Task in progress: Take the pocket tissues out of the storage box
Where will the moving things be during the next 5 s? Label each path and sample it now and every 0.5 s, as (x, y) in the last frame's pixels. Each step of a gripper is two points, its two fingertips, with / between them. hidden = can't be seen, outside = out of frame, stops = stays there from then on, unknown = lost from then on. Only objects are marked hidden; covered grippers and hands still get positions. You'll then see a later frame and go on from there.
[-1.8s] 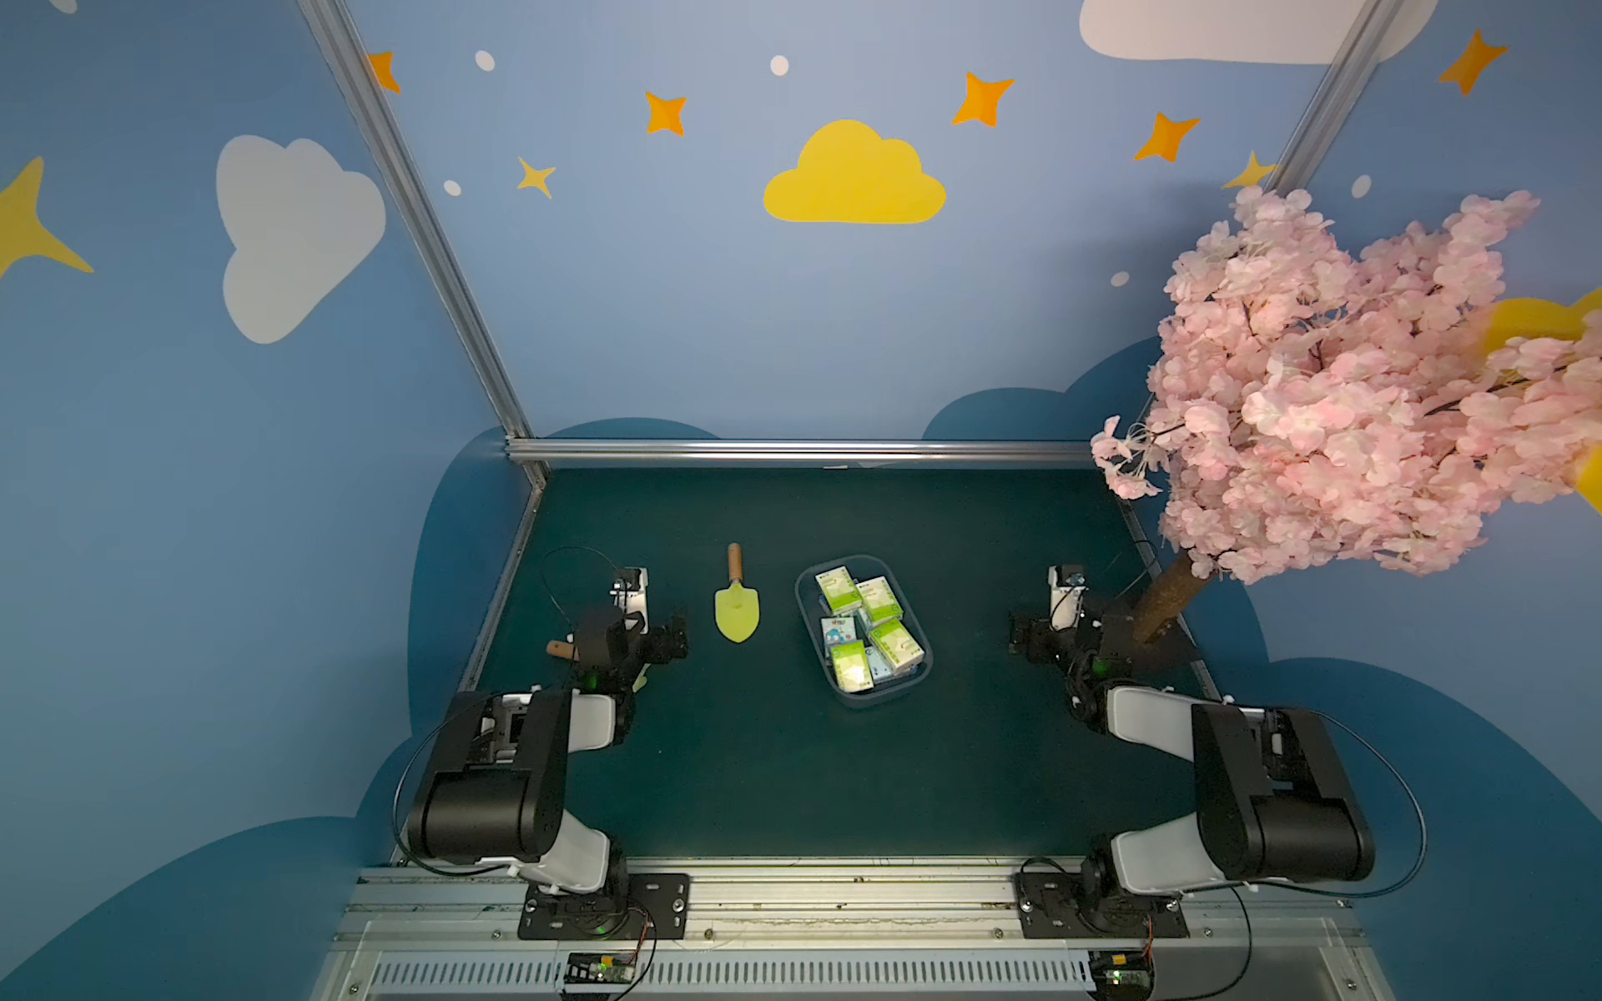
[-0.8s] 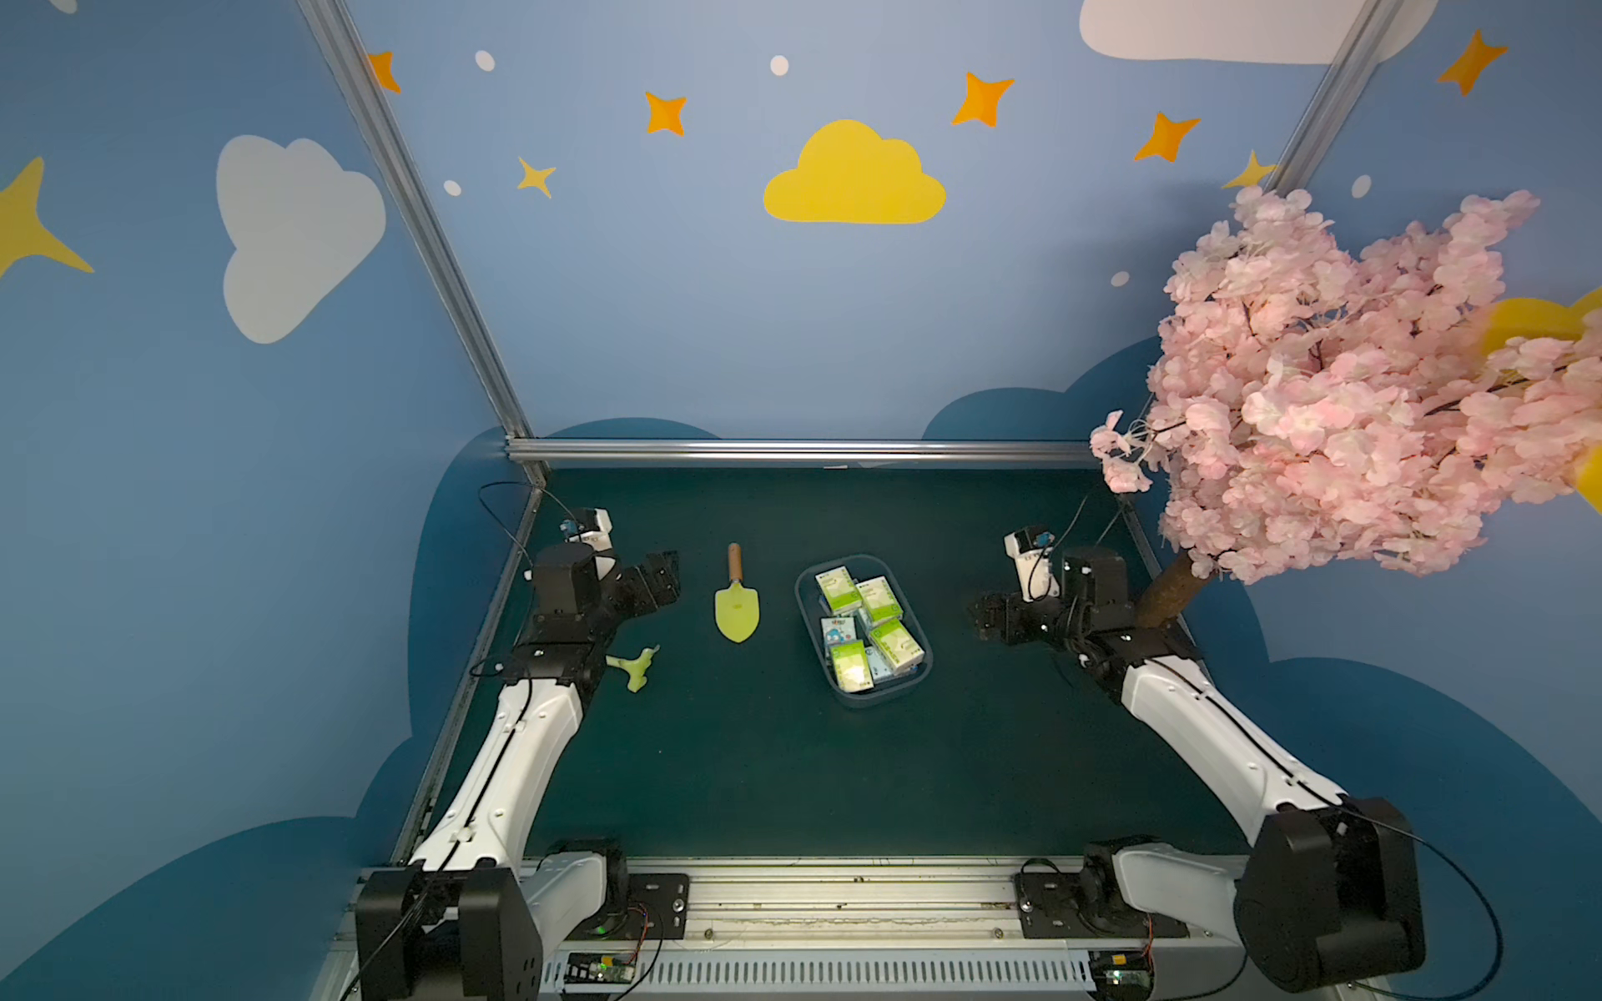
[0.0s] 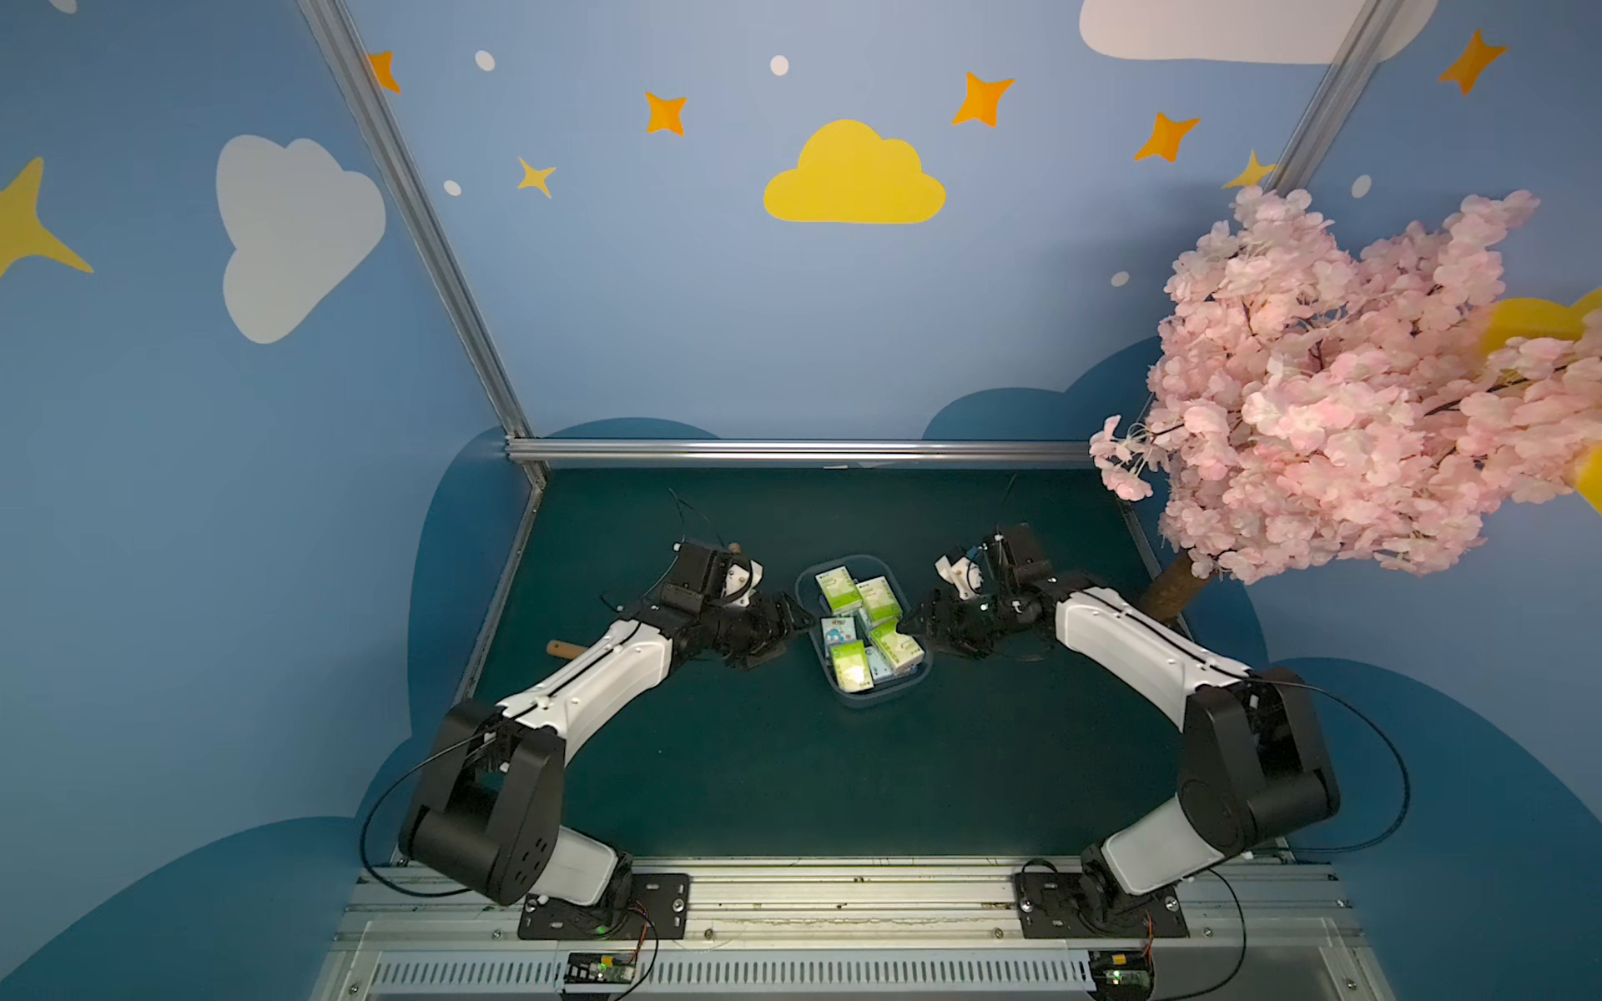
blue plastic storage box: (864, 628) (865, 628) (870, 621) (863, 601) stops
green tissue pack: (896, 646) (898, 645) (901, 639) (890, 619) stops
green tissue pack: (851, 666) (852, 665) (856, 658) (845, 635) (838, 623) stops
green tissue pack: (838, 588) (840, 588) (846, 581) (846, 561) stops
green tissue pack: (879, 601) (880, 600) (886, 594) (883, 576) (879, 568) (879, 568) (879, 568) (879, 568) (879, 568) hidden hidden
blue tissue pack: (841, 636) (843, 635) (847, 626) (840, 606) stops
blue tissue pack: (886, 661) (888, 660) (891, 654) (880, 633) stops
left gripper: (793, 643)/(811, 613) (812, 642)/(825, 617) (822, 632)/(829, 616) (815, 603)/(820, 595) (807, 592)/(814, 580) (801, 603)/(811, 577) (804, 616)/(813, 587) (800, 624)/(815, 600) (793, 618)/(812, 596) (804, 611)/(821, 591) (807, 611)/(820, 597)
right gripper: (924, 648)/(909, 618) (928, 629)/(911, 605) (931, 627)/(917, 608) (918, 608)/(910, 596) (916, 599)/(907, 584) (933, 614)/(925, 589) (929, 625)/(927, 595) (889, 617)/(884, 587) (871, 615)/(874, 588) (865, 613)/(894, 596) (866, 617)/(896, 603)

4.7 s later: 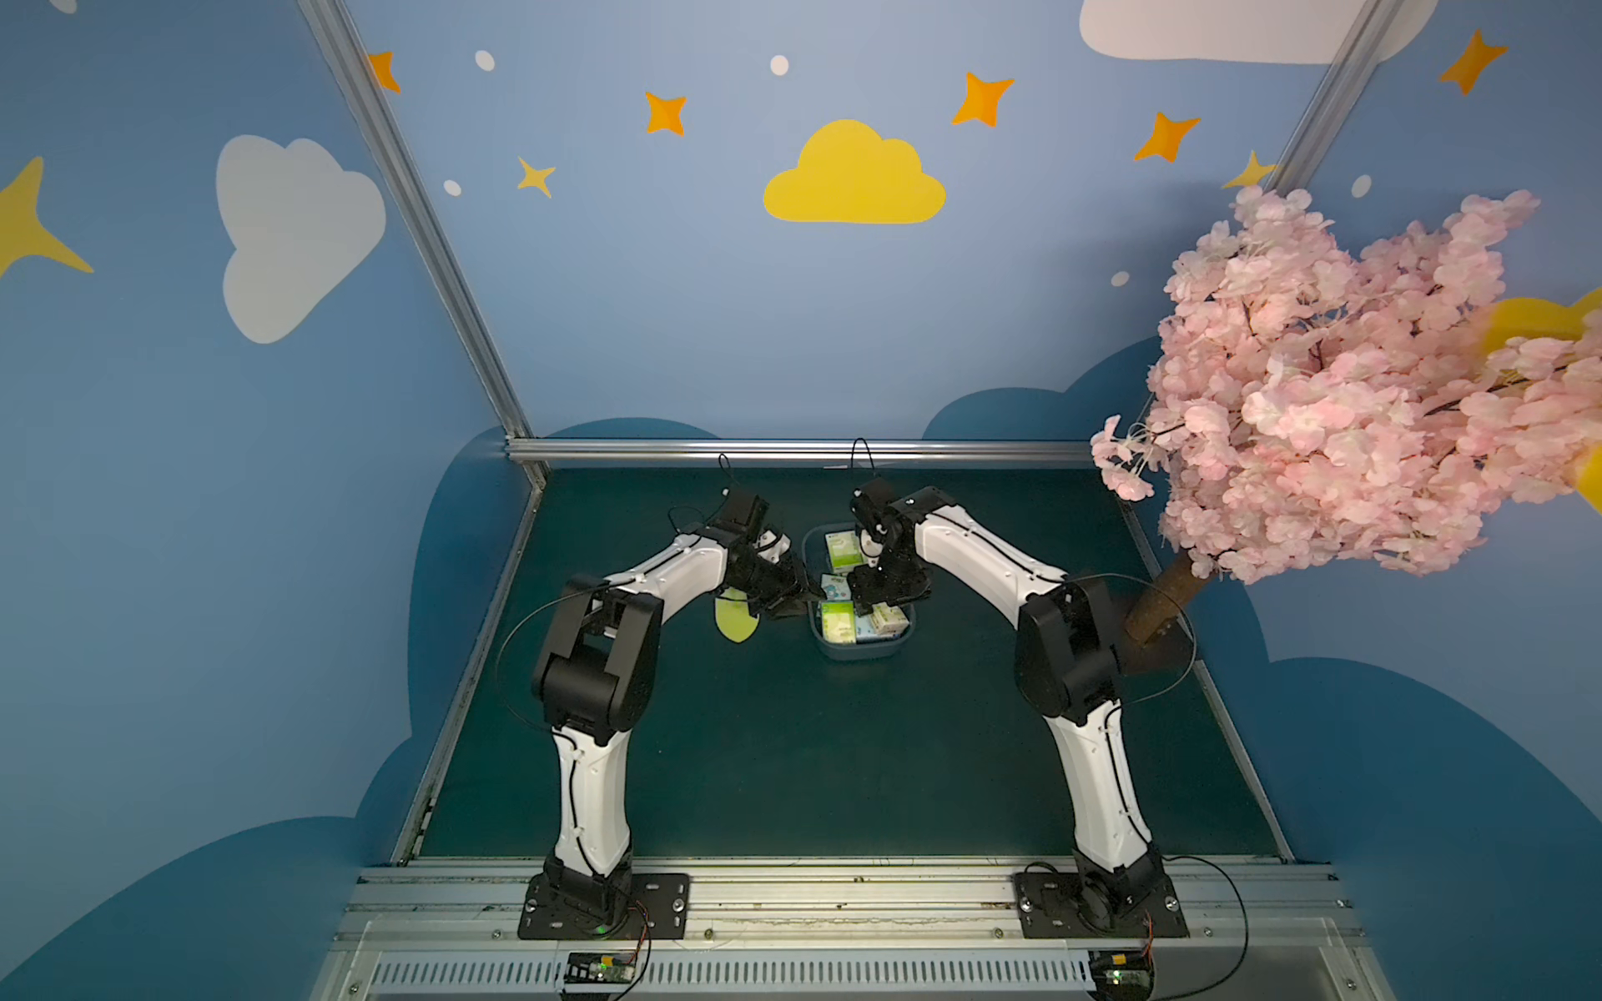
blue plastic storage box: (859, 591) (859, 591) (859, 591) (826, 591) (804, 593) stops
green tissue pack: (884, 611) (884, 613) (895, 599) (897, 614) (860, 640) (796, 677) (753, 701) stops
green tissue pack: (838, 623) (838, 623) (838, 623) (808, 623) (789, 623) (786, 623) hidden hidden hidden hidden (776, 628)
green tissue pack: (844, 551) (844, 551) (844, 551) (813, 551) (794, 553) stops
green tissue pack: hidden hidden (879, 568) (849, 566) (829, 566) (826, 566) (826, 566) (826, 569) (826, 573) (826, 573) hidden
blue tissue pack: (836, 596) (836, 596) (836, 596) (808, 596) (787, 596) stops
blue tissue pack: (876, 623) (876, 623) (876, 623) (848, 621) (827, 623) hidden hidden hidden hidden hidden hidden
left gripper: (804, 613)/(821, 593) (809, 609)/(819, 599) (811, 608)/(818, 601) (777, 608)/(784, 601) (752, 610)/(762, 597) (717, 620)/(727, 599) (687, 636)/(700, 611) (679, 643)/(694, 618) (681, 643)/(696, 618) (687, 644)/(704, 618) (705, 647)/(731, 615)
right gripper: (864, 613)/(894, 598) (868, 619)/(898, 606) (878, 605)/(910, 592) (881, 615)/(914, 608) (843, 636)/(878, 639) (780, 669)/(815, 677) (738, 691)/(772, 701) (731, 697)/(765, 707) (732, 698)/(769, 708) (748, 689)/(790, 696) (778, 664)/(816, 669)

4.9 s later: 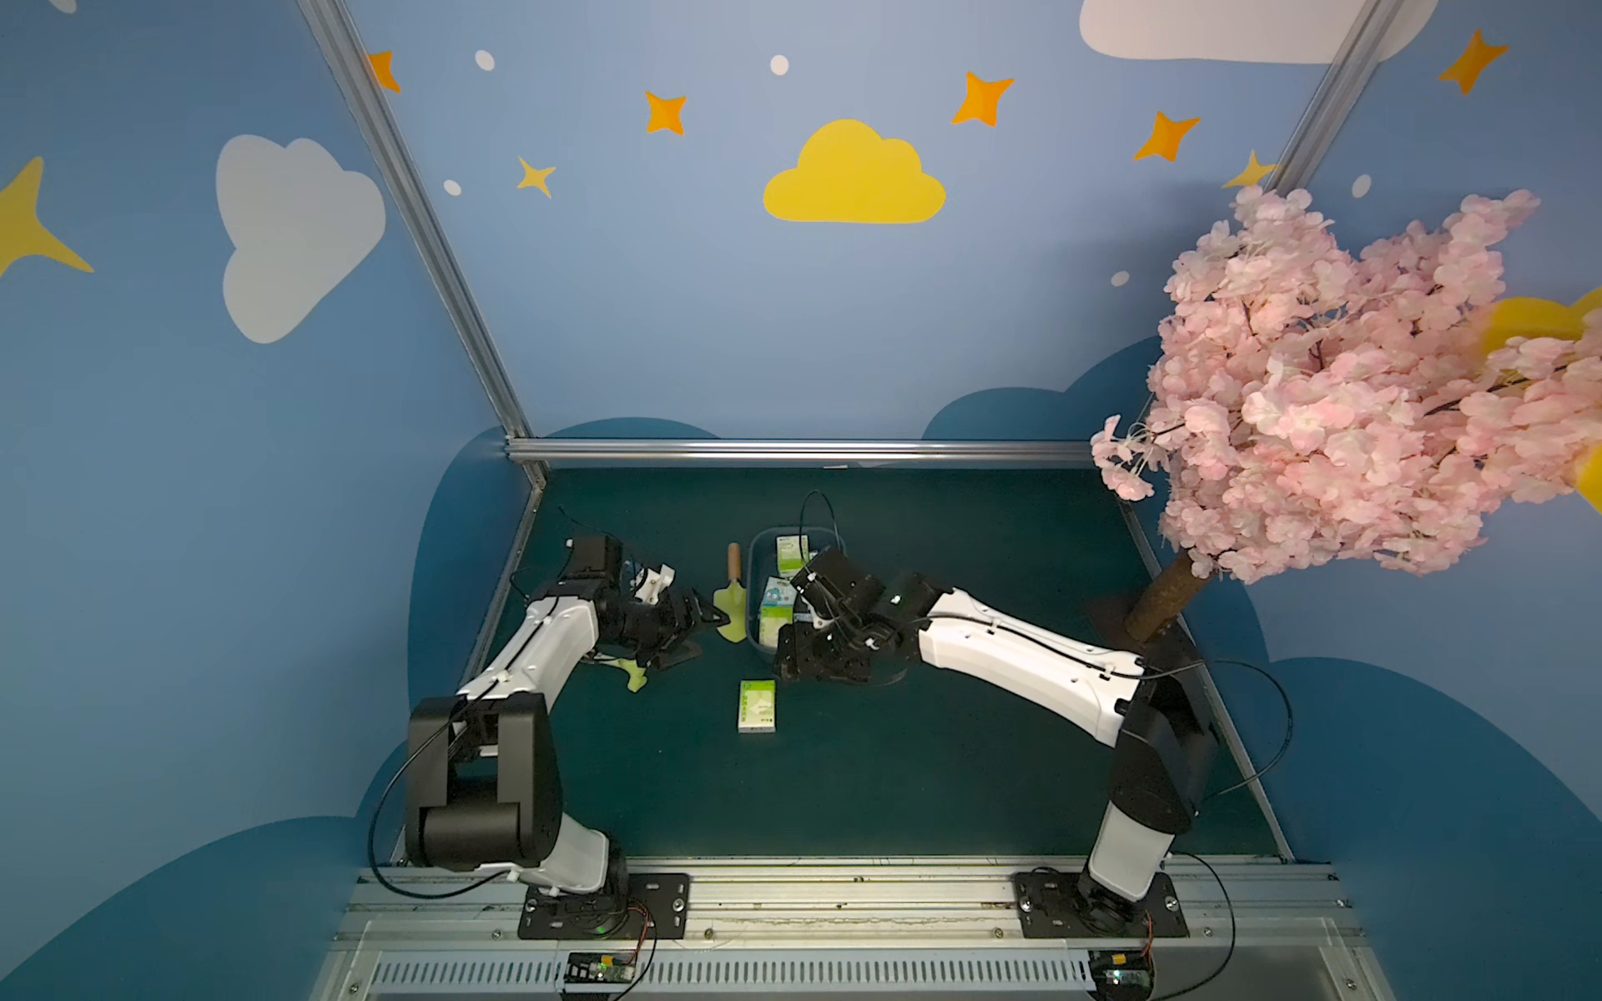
green tissue pack: (776, 628) (776, 628) (776, 628) (781, 628) (783, 628) (788, 628) (801, 632) (812, 645) (816, 693) (816, 708) (819, 712)
left gripper: (701, 648)/(728, 616) (720, 642)/(743, 613) (740, 636)/(757, 611) (748, 628)/(761, 613) (755, 628)/(763, 617) (756, 628)/(766, 618) (728, 640)/(744, 619) (701, 659)/(725, 628) (691, 701)/(721, 663) stops
right gripper: (778, 671)/(816, 676) (775, 639)/(814, 643) (771, 608)/(811, 610) (766, 613)/(806, 618) (766, 619)/(804, 622) (771, 625)/(806, 625) (783, 627)/(820, 628) (794, 638)/(832, 640) (798, 686)/(836, 688) (798, 698)/(836, 701) (798, 700)/(839, 702)

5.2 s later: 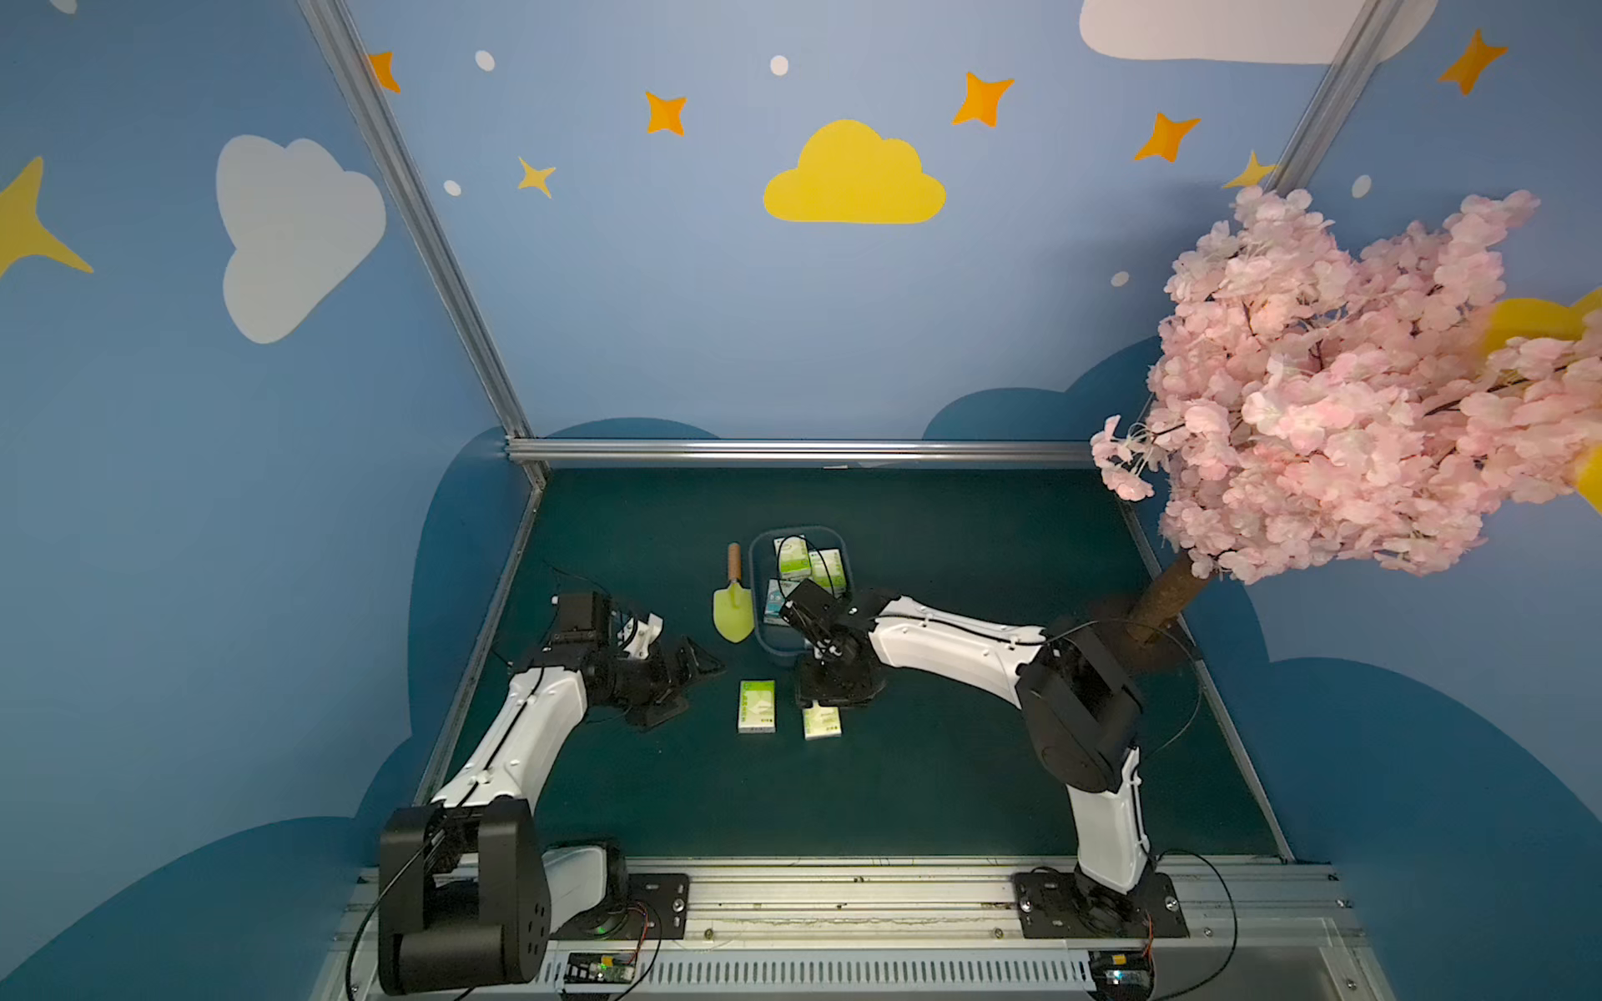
green tissue pack: (791, 556) (791, 556) (791, 556) (791, 556) (791, 556) (791, 556) (791, 556) (791, 560) (793, 559) (806, 553) (841, 591)
left gripper: (688, 706)/(723, 666) (693, 693)/(723, 651) (713, 653)/(743, 613) (737, 625)/(755, 594) (745, 618)/(760, 591) (748, 616)/(763, 593) (753, 616)/(766, 595) (756, 616)/(768, 598) (754, 614)/(767, 596) (737, 608)/(755, 583) (715, 651)/(743, 620)
right gripper: (798, 701)/(841, 703) (798, 693)/(844, 696) (813, 621)/(851, 621) (789, 580)/(826, 576) (779, 569)/(815, 561) (774, 573)/(811, 563) (773, 573)/(811, 563) (776, 577)/(809, 567) (778, 577)/(810, 567) (791, 568)/(823, 560) (826, 606)/(858, 599)

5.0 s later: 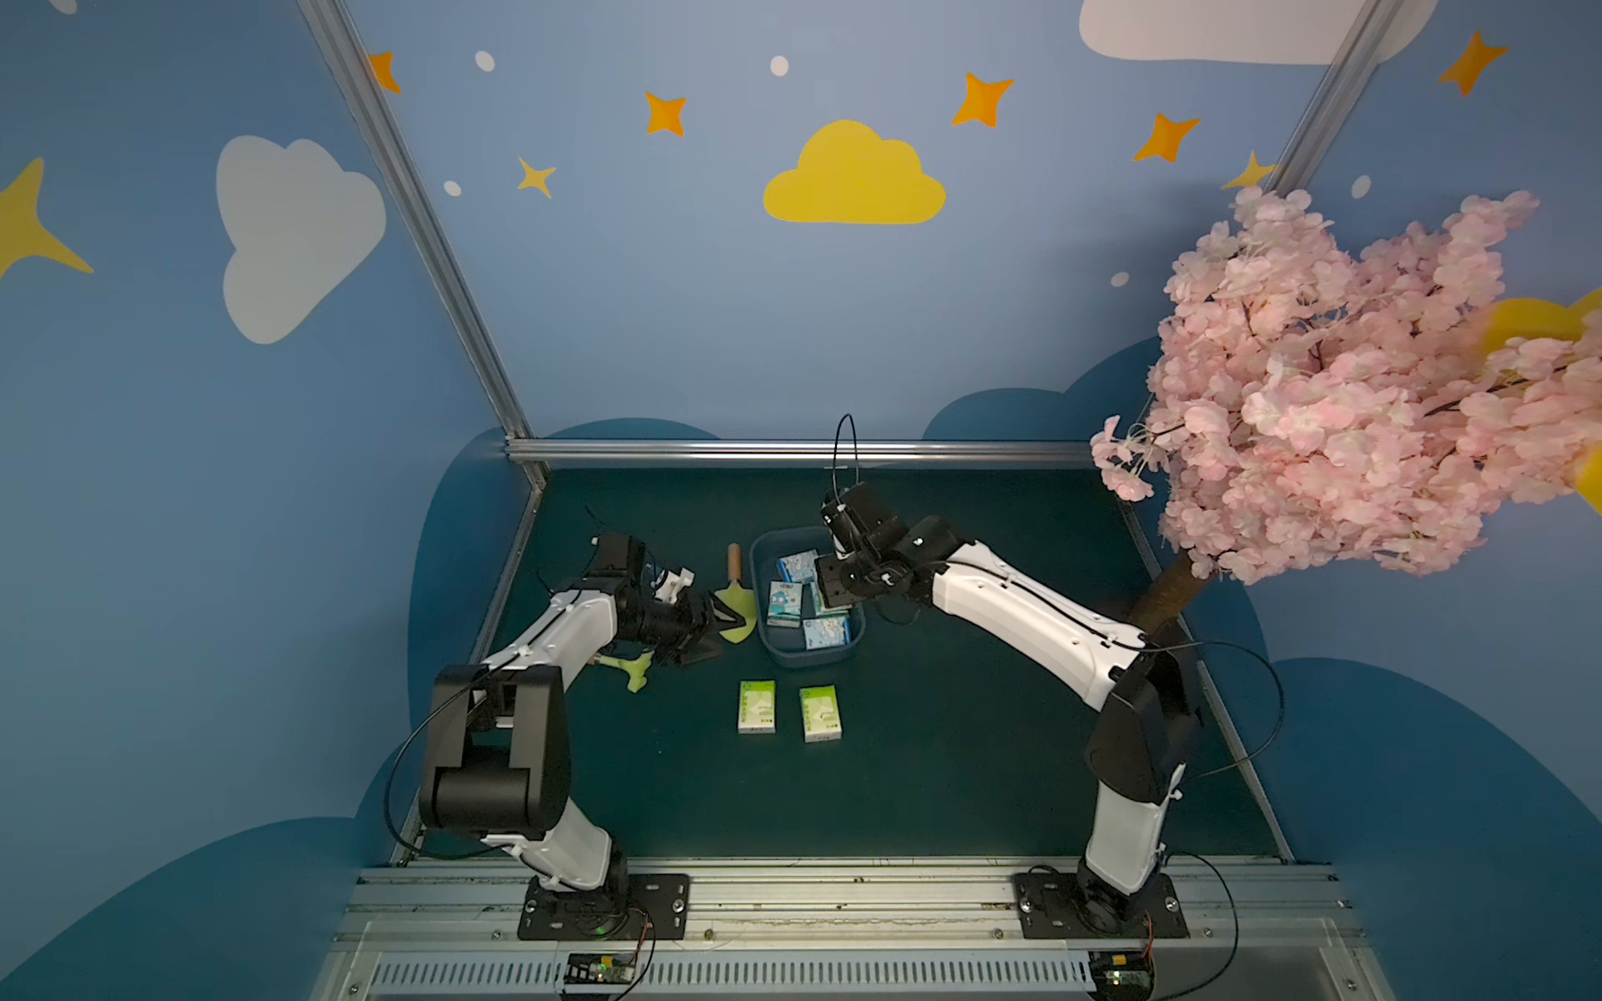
green tissue pack: (838, 586) (871, 671) (880, 694) (889, 716) stops
left gripper: (716, 648)/(743, 618) (701, 691)/(731, 653) (700, 696)/(731, 658) (698, 701)/(731, 663) (698, 701)/(731, 663) (698, 701)/(731, 661) (703, 676)/(736, 638) (731, 643)/(756, 608) (741, 623)/(761, 593) stops
right gripper: (824, 601)/(856, 593) (854, 686)/(889, 678) (861, 705)/(898, 698) (869, 723)/(906, 716) (869, 726)/(911, 718) (864, 723)/(914, 716) (854, 698)/(904, 691) (809, 621)/(851, 611) (811, 598)/(854, 588) stops

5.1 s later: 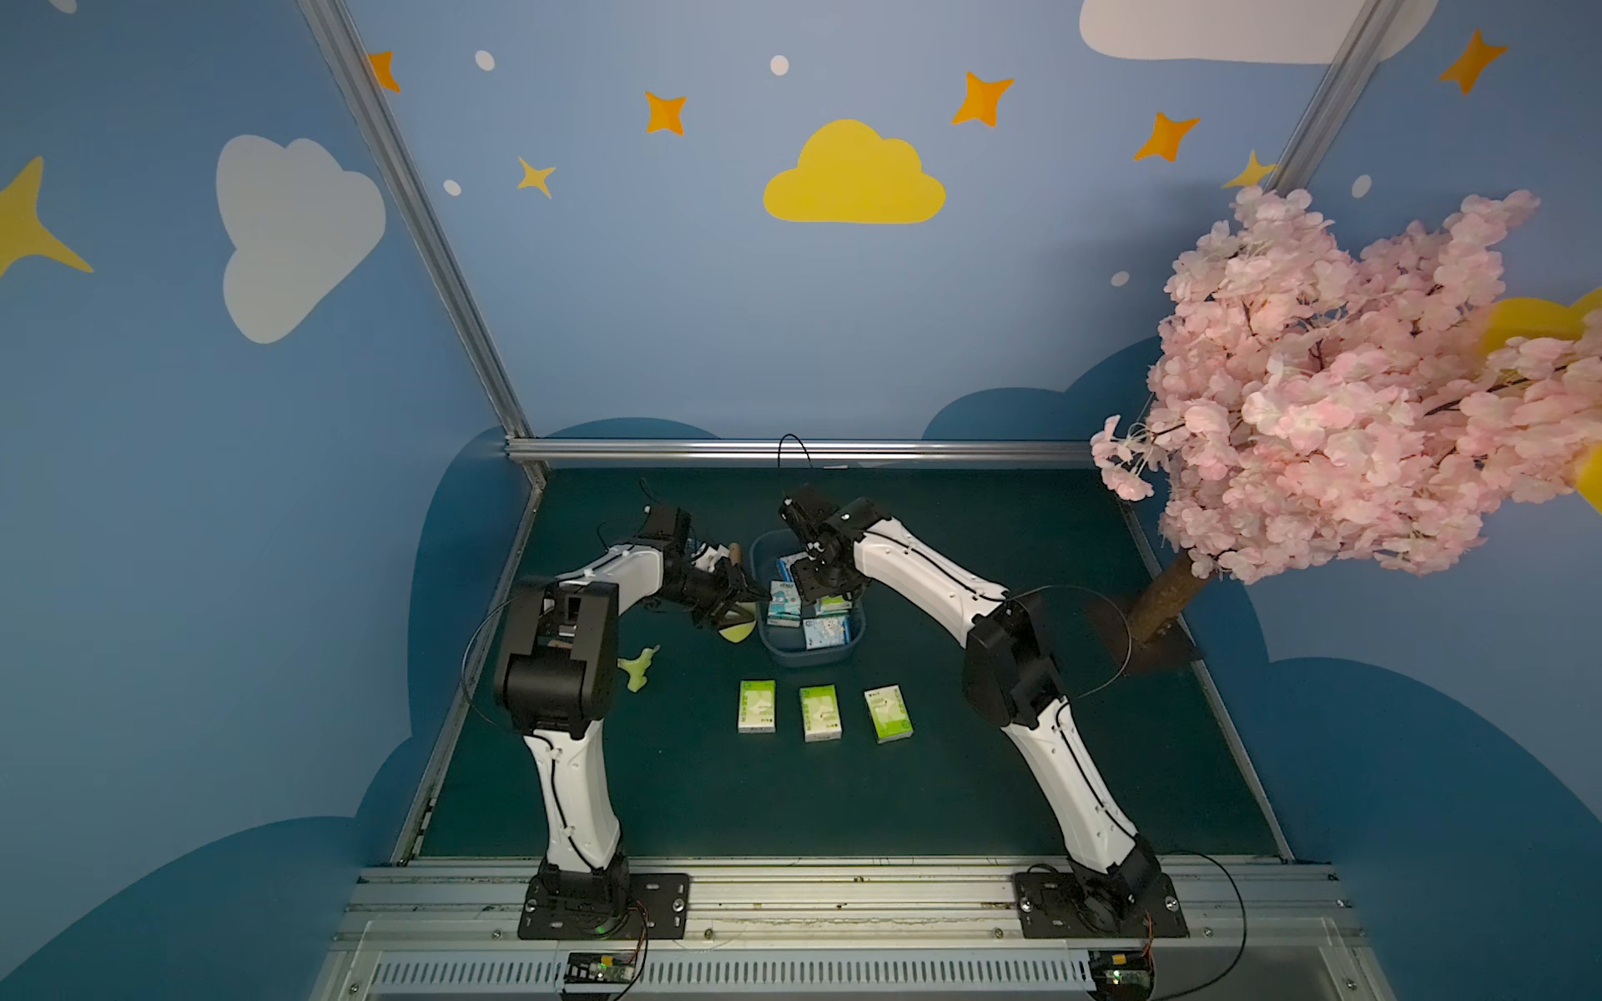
green tissue pack: (831, 591) (824, 593) (824, 592) (824, 590) (824, 589) (858, 606) (915, 635) (962, 669) (960, 705) (950, 712) (949, 713)
left gripper: (751, 618)/(764, 596) (751, 618)/(764, 596) (751, 618)/(764, 596) (751, 617)/(764, 595) (751, 614)/(764, 594) (743, 622)/(758, 601) (729, 636)/(748, 613) (713, 653)/(736, 629) (693, 670)/(715, 648) (683, 673)/(703, 651) (678, 673)/(698, 651)
right gripper: (806, 603)/(849, 593) (804, 603)/(844, 593) (805, 603)/(842, 593) (806, 603)/(841, 593) (806, 601)/(841, 591) (841, 619)/(876, 609) (899, 649)/(934, 641) (947, 683)/(982, 676) (943, 716)/(978, 708) (932, 722)/(971, 712) (929, 723)/(974, 713)

